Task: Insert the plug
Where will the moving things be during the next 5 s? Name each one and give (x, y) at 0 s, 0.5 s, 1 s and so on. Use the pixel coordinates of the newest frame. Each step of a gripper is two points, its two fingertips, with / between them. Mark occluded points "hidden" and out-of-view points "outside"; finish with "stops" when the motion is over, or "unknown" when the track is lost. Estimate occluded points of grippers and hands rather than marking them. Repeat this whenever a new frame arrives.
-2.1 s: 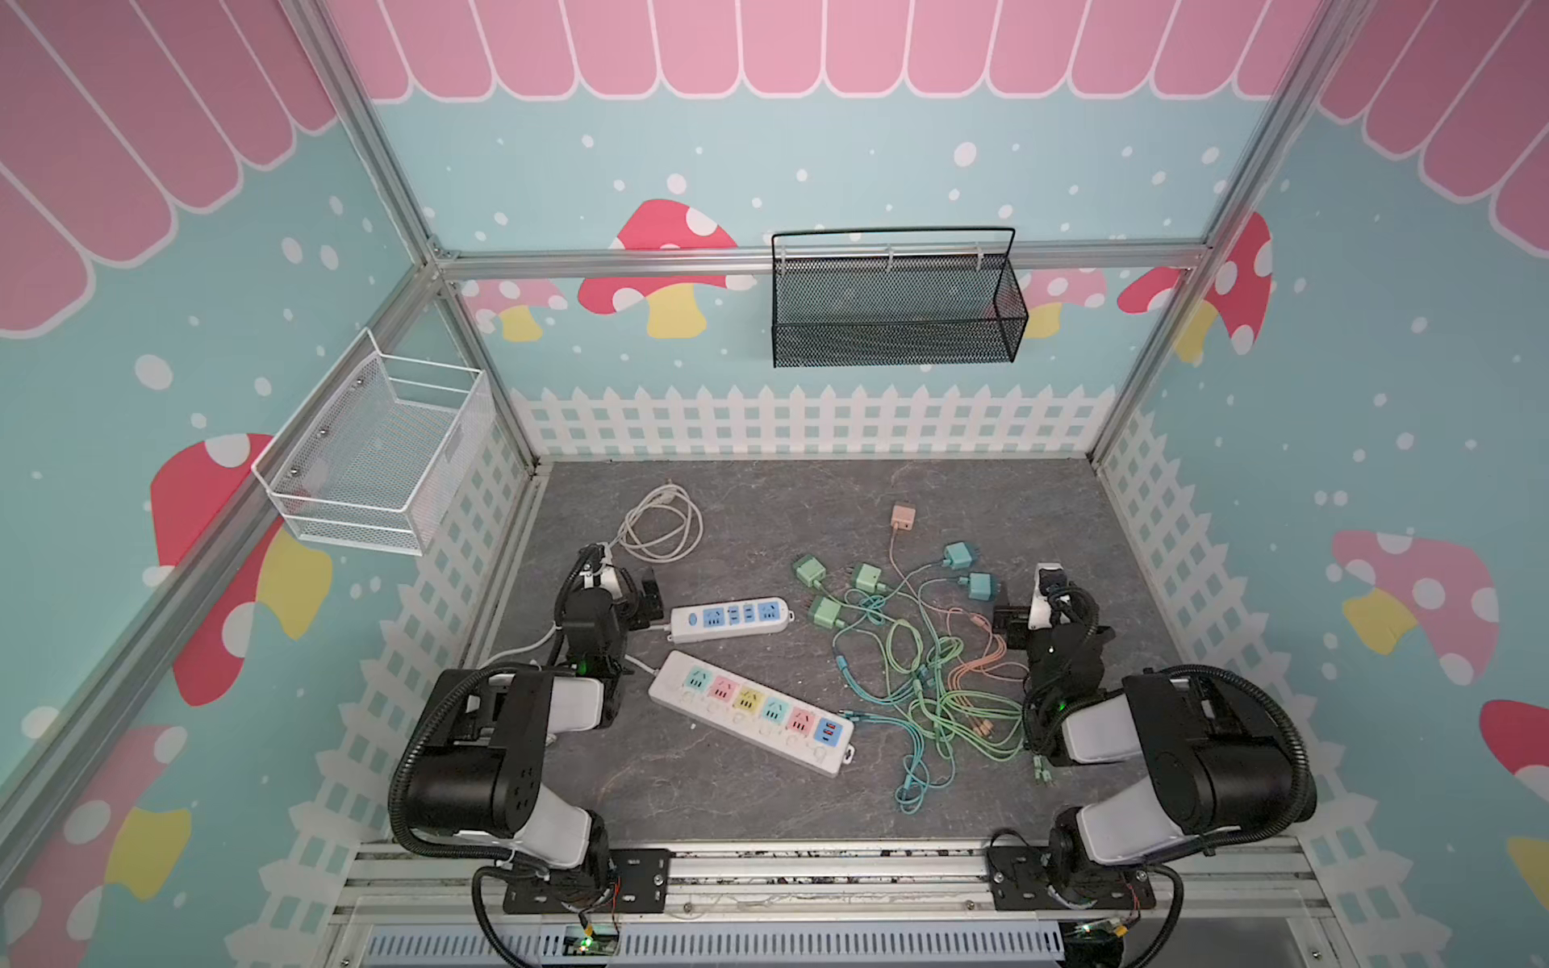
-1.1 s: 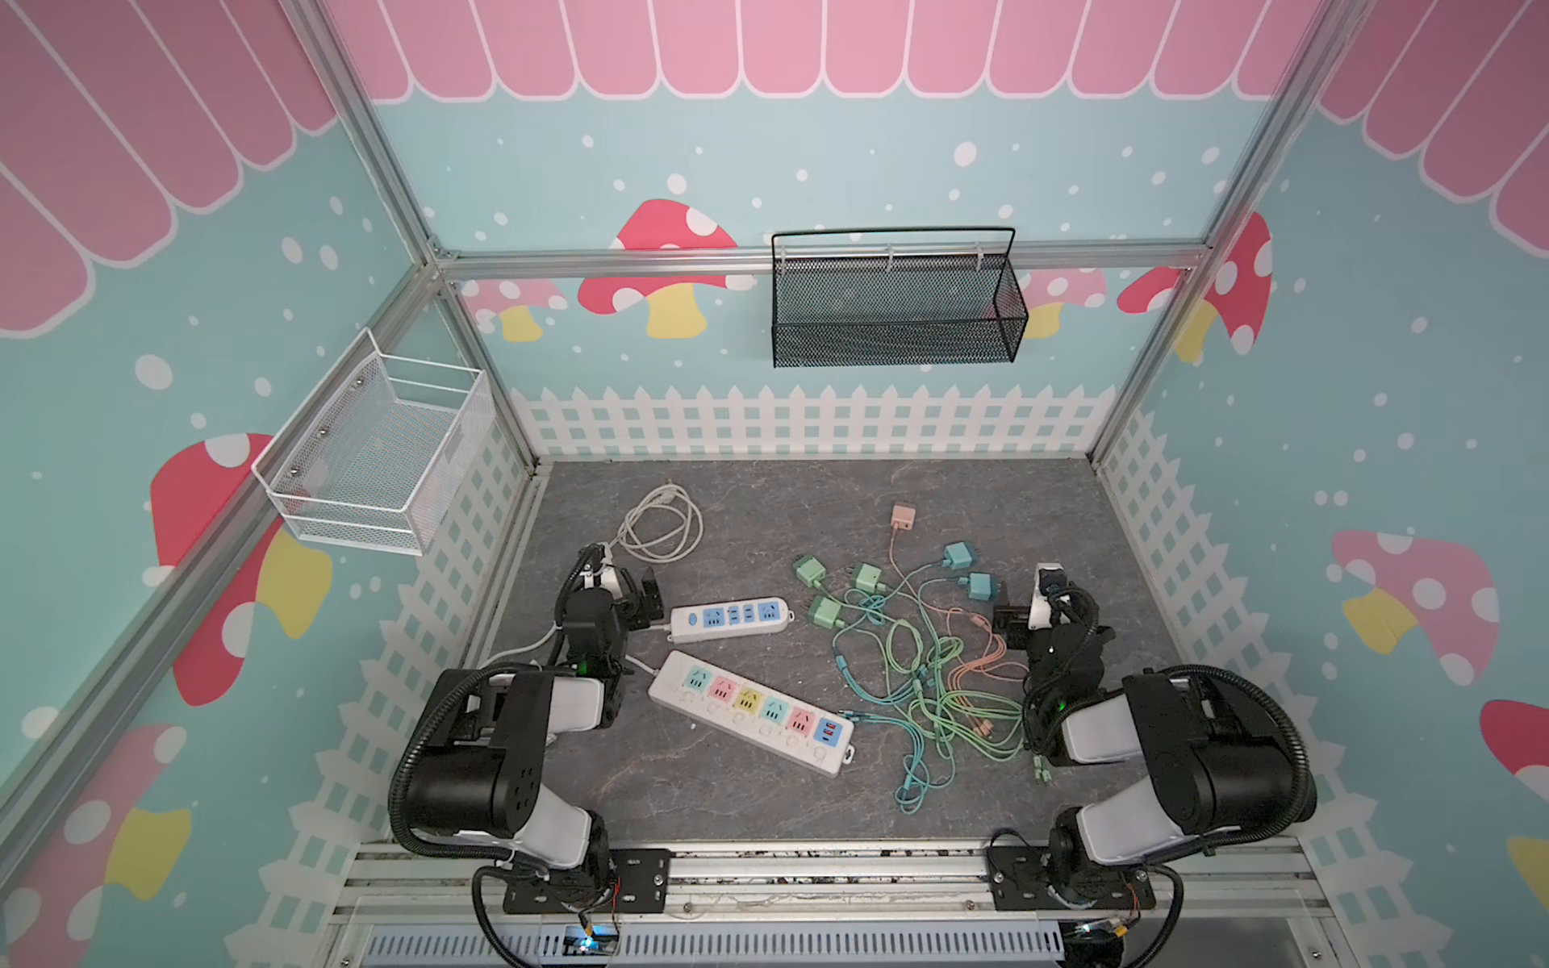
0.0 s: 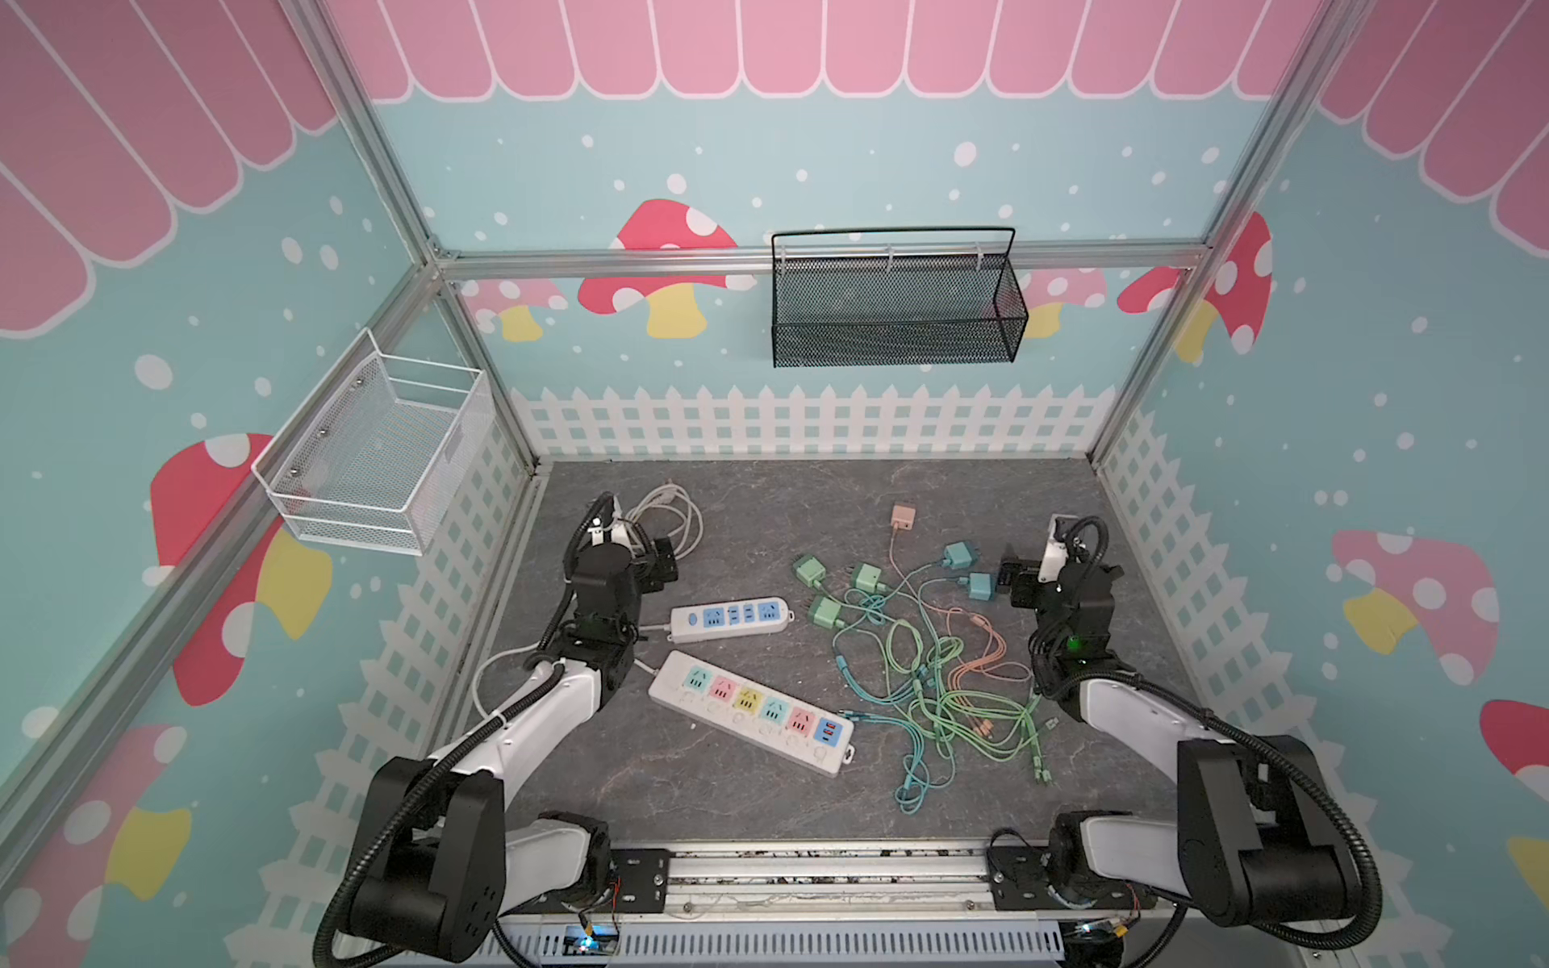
green charger plug: (811, 571) (811, 571) (811, 571) (811, 571) (811, 571) (811, 571) (811, 571) (811, 571) (808, 499) (816, 465) (824, 457)
robot's left gripper: (596, 540)/(659, 531) (629, 541)/(693, 538) (628, 583)/(693, 580) (627, 607)/(690, 600) (620, 618)/(683, 611) (619, 624)/(682, 618) (619, 626)/(682, 619) (621, 629)/(684, 622) (628, 631)/(690, 624) (635, 632)/(695, 627) (647, 628)/(706, 622)
robot's right gripper: (1009, 547)/(1074, 553) (987, 549)/(1045, 552) (926, 549)/(976, 535) (833, 551)/(872, 527) (802, 561)/(835, 539) (797, 579)/(825, 558) (802, 582)/(824, 567) (806, 574)/(823, 563) (799, 512)/(817, 499) (805, 483)/(823, 465) (816, 464)/(835, 442)

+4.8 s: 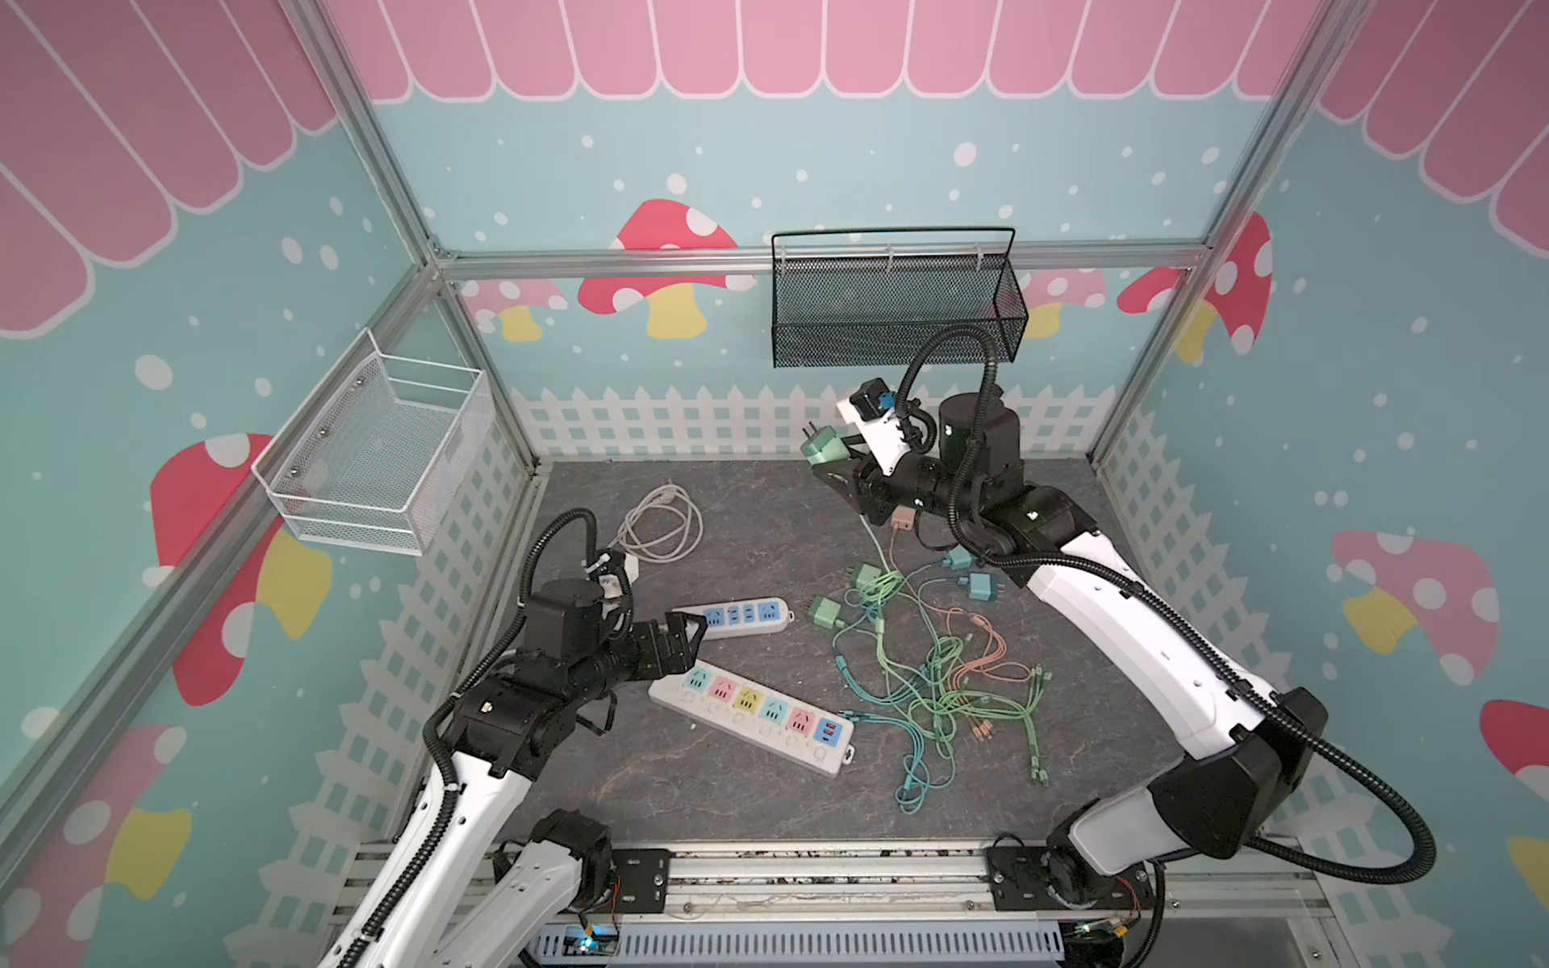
green charger plug: (825, 448) (823, 474) (806, 574) (791, 590) (782, 603) (777, 599) (772, 600) (767, 597) (758, 584) (745, 573) (737, 575)
robot's left gripper: (643, 628)/(702, 623) (659, 618)/(715, 613) (708, 604)/(748, 602) (743, 596)/(766, 592) (752, 601)/(768, 598) (757, 603)/(768, 600) (760, 608)/(766, 607) (756, 605)/(762, 604) (749, 593)/(755, 593) (737, 581)/(742, 583) (730, 586)/(735, 588)
robot's right gripper: (815, 467)/(834, 447) (815, 492)/(832, 470) (803, 593)/(814, 569) (786, 613)/(795, 584) (774, 625)/(781, 595) (768, 622)/(776, 591) (764, 620)/(772, 590) (775, 615)/(794, 570) (789, 646)/(808, 619) (757, 631)/(773, 613) (751, 605)/(760, 591)

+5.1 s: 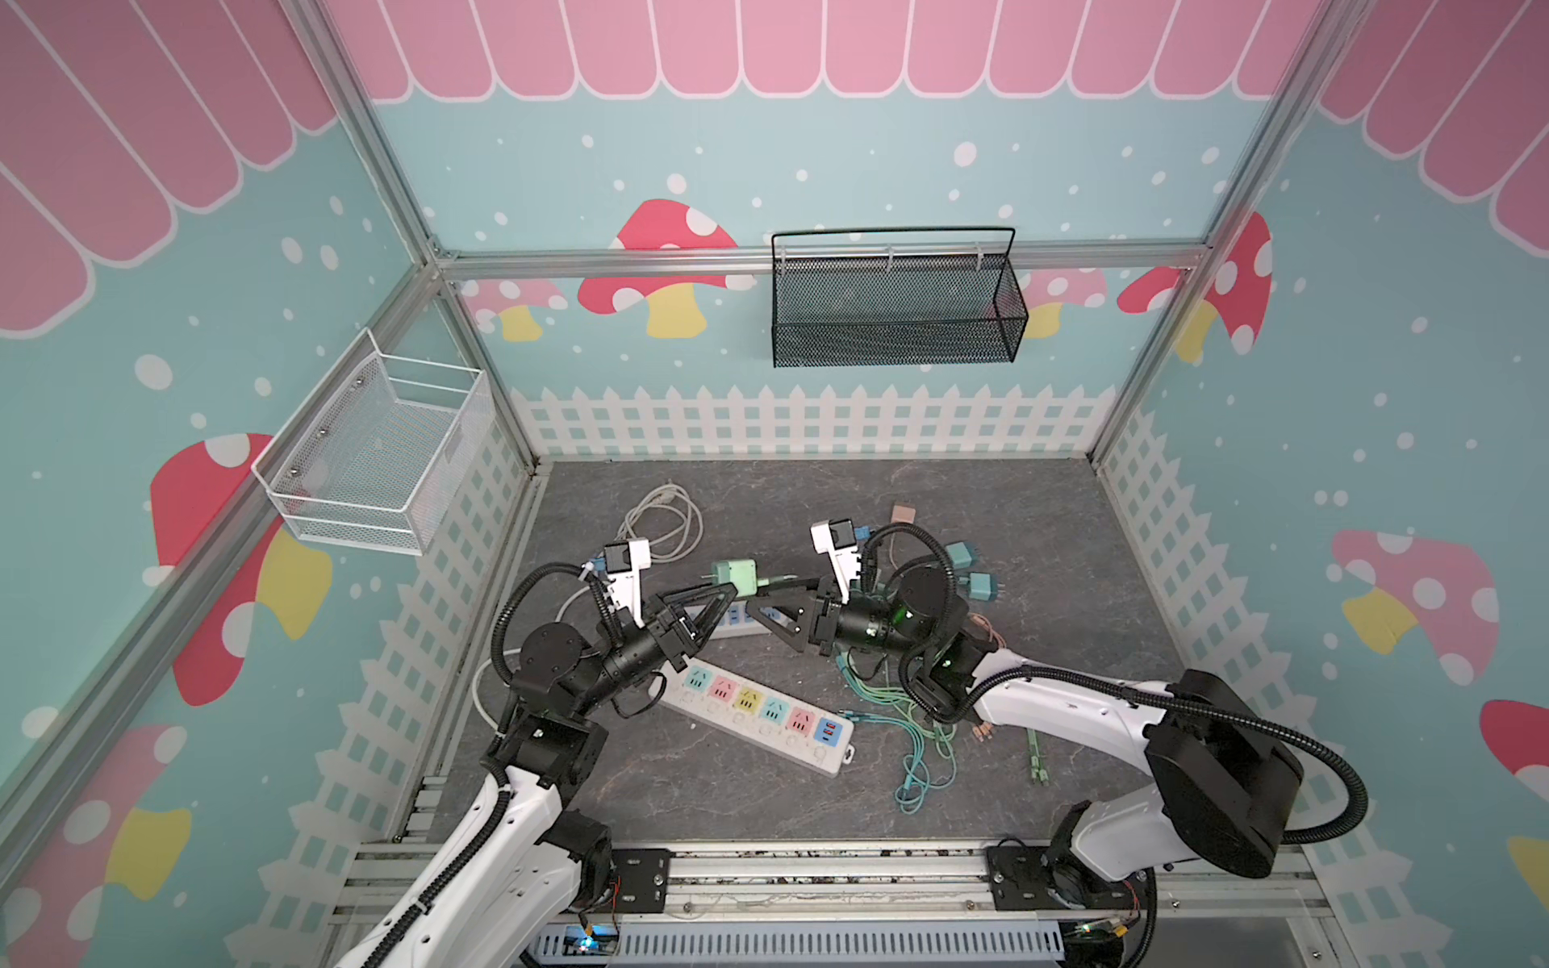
green charger plug: (736, 576) (728, 574) (724, 576) (725, 578) (726, 580) (730, 554) (729, 473) (708, 441) (696, 493) (712, 551) (716, 581)
robot's left gripper: (730, 586)/(734, 590) (727, 589)/(730, 592) (725, 591)/(728, 596) (725, 593)/(728, 597) (722, 597)/(727, 602) (702, 613)/(717, 613) (679, 635)/(705, 624) (664, 632)/(694, 619) (654, 641)/(682, 625) (658, 650)/(679, 635) (670, 639)/(682, 630)
robot's right gripper: (748, 604)/(757, 591) (739, 587)/(743, 578) (737, 584)/(739, 575) (732, 583)/(733, 575) (733, 585)/(735, 579) (739, 561)/(745, 554) (740, 473)/(749, 464) (705, 431)/(715, 424) (698, 490)/(706, 484) (717, 563)/(723, 554) (715, 585)/(719, 574)

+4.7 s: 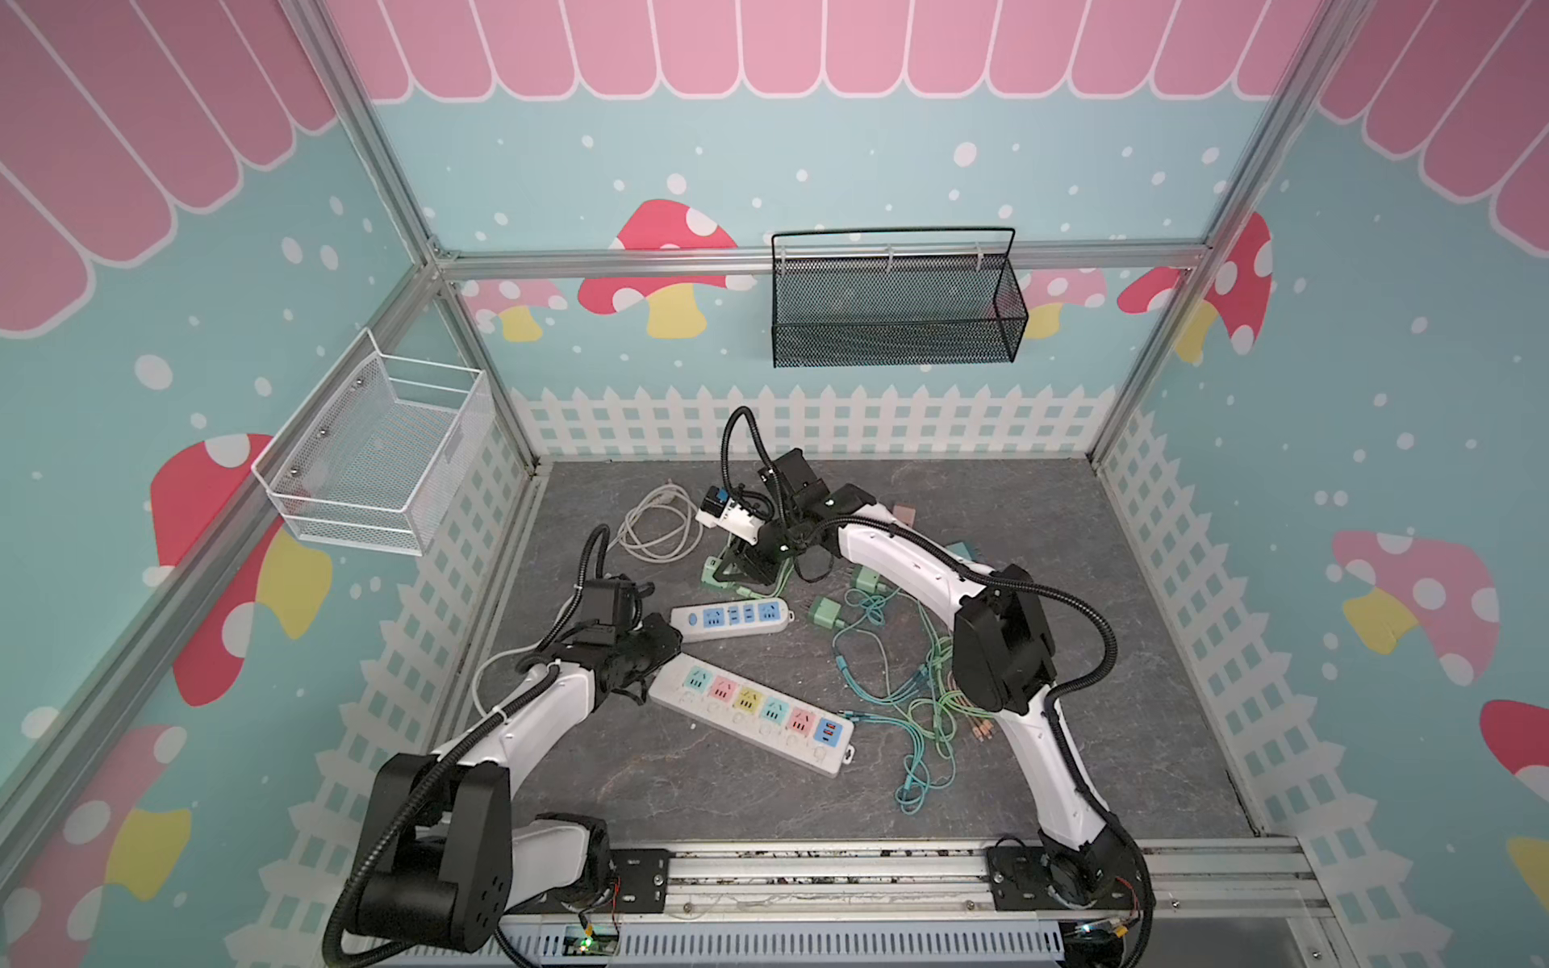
green charger plug: (719, 574) (714, 587) (713, 598) (714, 606) stops
robot's left gripper: (662, 647)/(679, 635) (668, 634)/(680, 626) (668, 624)/(679, 617) (670, 624)/(680, 620) (671, 622)/(680, 618) (671, 622)/(680, 617) (671, 621)/(680, 617) (671, 620)/(680, 616) (670, 619)/(678, 614) (653, 612)/(670, 603) (645, 617)/(666, 605)
robot's right gripper: (716, 575)/(721, 565) (713, 593)/(716, 580) (715, 600)/(716, 587) (715, 613)/(716, 600) (716, 614)/(716, 600) (714, 613)/(714, 599) (713, 614)/(713, 601) (714, 616)/(714, 602) (714, 617)/(714, 603) (713, 616)/(714, 602) (732, 618)/(736, 592)

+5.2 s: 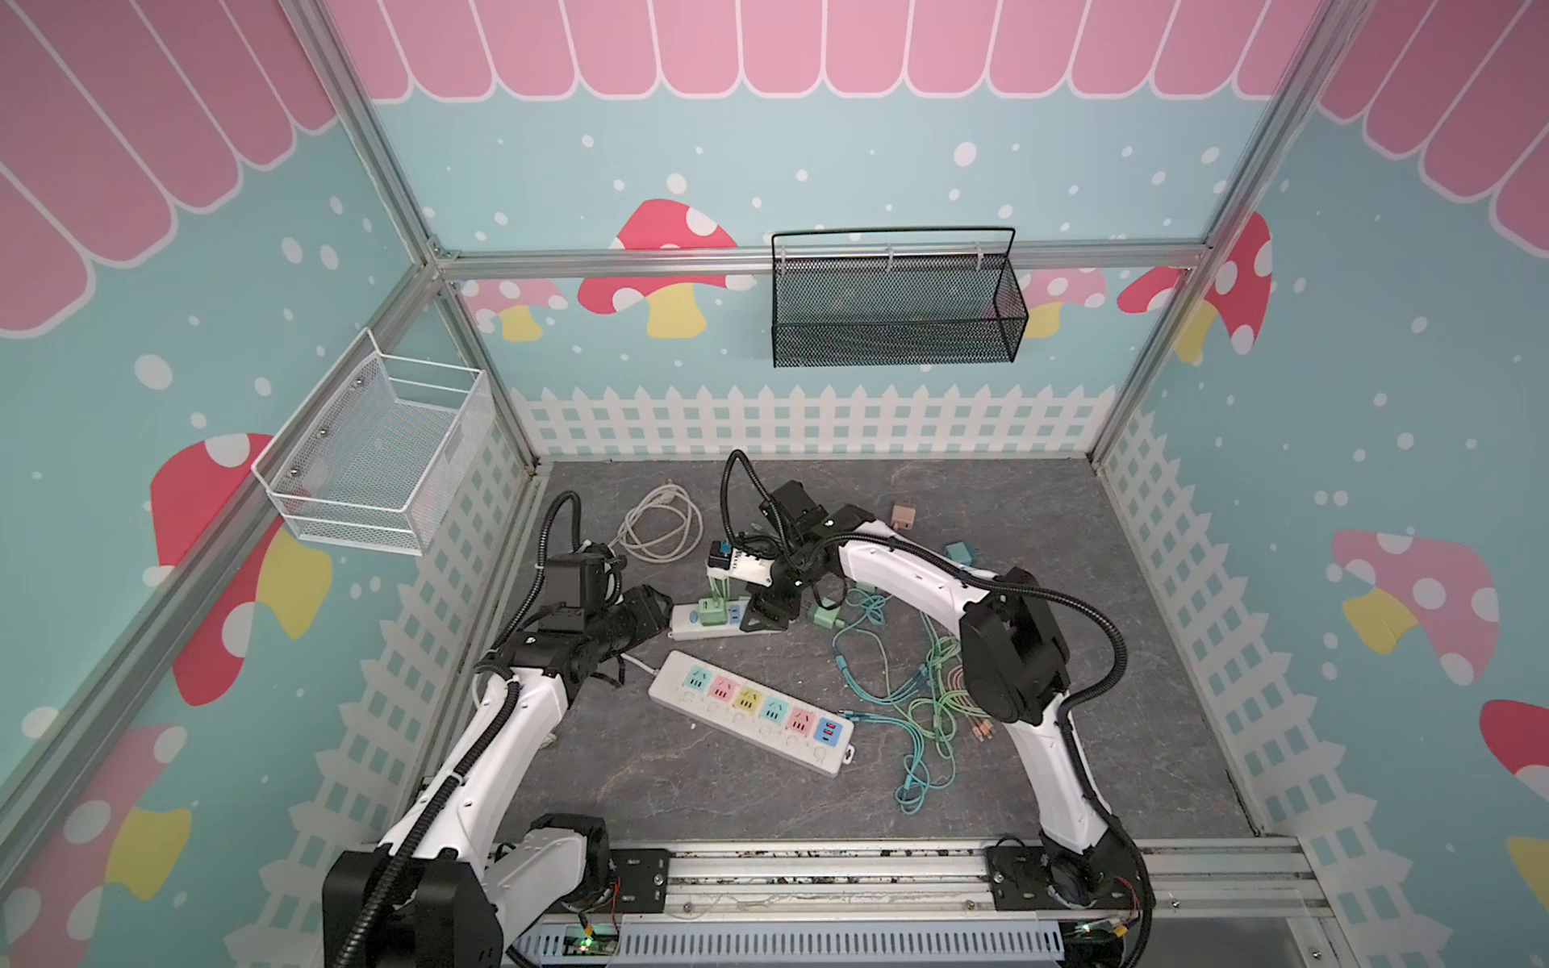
teal charger plug: (956, 557) hidden hidden (956, 557) (956, 557) (956, 557) hidden hidden hidden (949, 542) (931, 506)
robot's right gripper: (743, 627)/(750, 591) (797, 610)/(814, 576) (858, 559)/(897, 543) (905, 521)/(957, 533) (926, 522)/(969, 545) (940, 525)/(974, 552) (943, 535)/(974, 562) (945, 540)/(975, 567) (948, 550)/(969, 566) (950, 558)/(971, 566) (929, 497)/(952, 496)

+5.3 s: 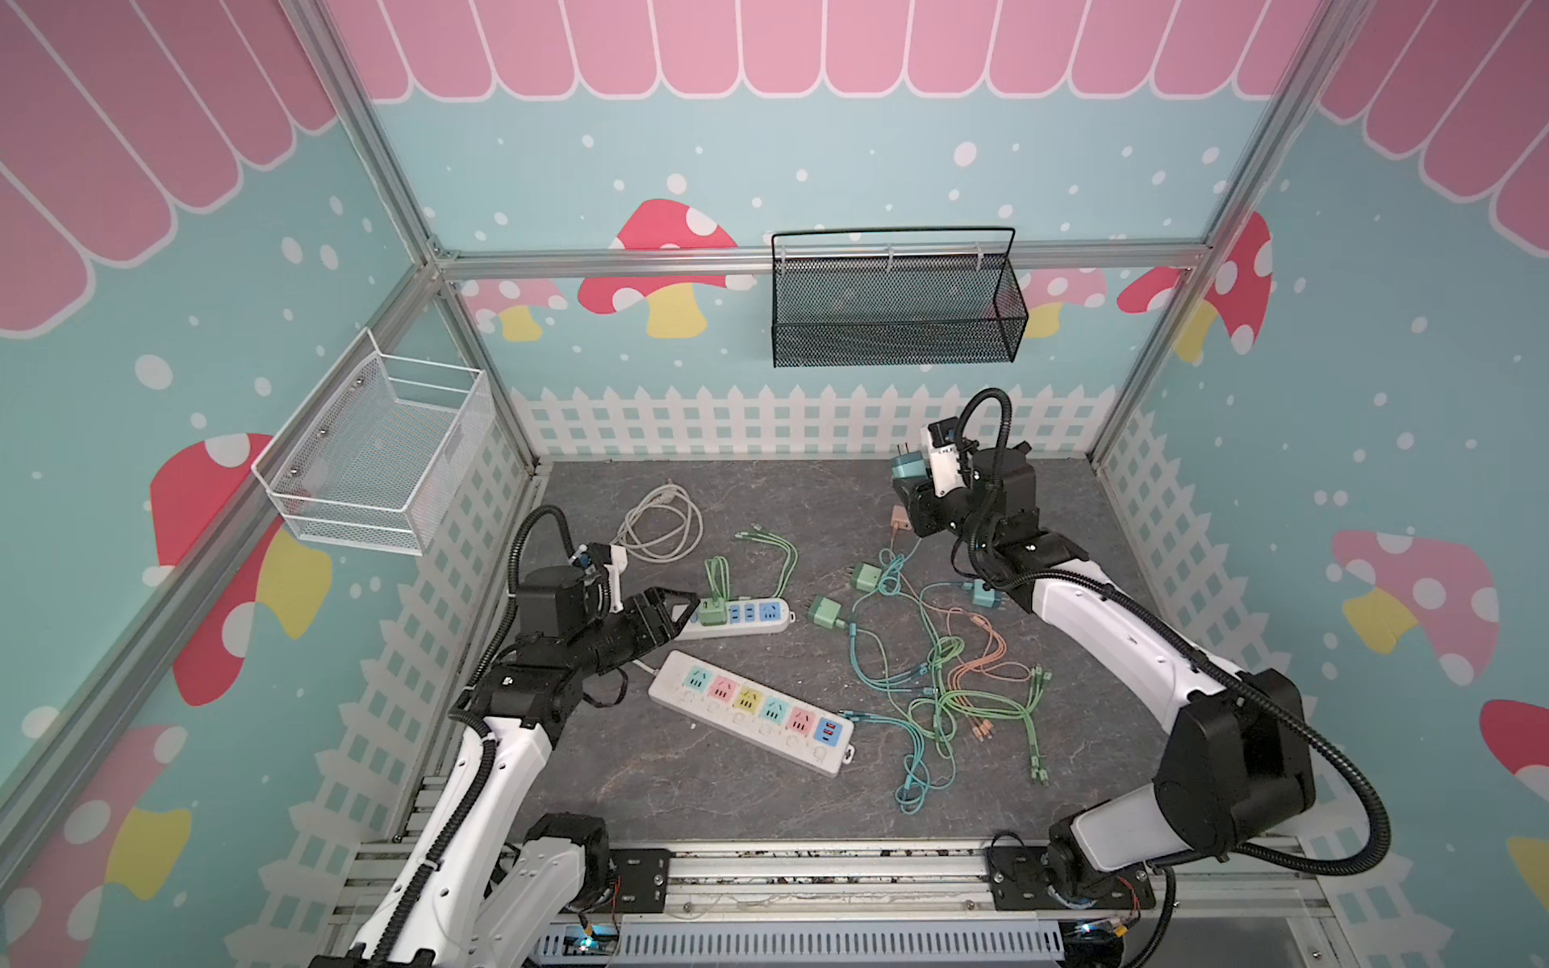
teal charger plug: (913, 469) (838, 512) (790, 543) (780, 559) (771, 574) (764, 579) (759, 560) (751, 539) stops
robot's left gripper: (669, 615)/(695, 600) (703, 595)/(725, 583) (734, 596)/(753, 588) (741, 592)/(758, 585) (749, 591)/(758, 587) (754, 589)/(757, 587) (748, 562)/(753, 561) (739, 544)/(743, 546) (744, 546)/(747, 549) stops
robot's right gripper: (897, 482)/(920, 474) (816, 528)/(830, 506) (782, 573)/(791, 547) (761, 602)/(769, 574) (756, 605)/(764, 577) (756, 610)/(774, 562) (771, 617)/(797, 577) (772, 594)/(785, 574) (765, 566)/(766, 548) (763, 554)/(761, 542) (765, 551)/(763, 544)

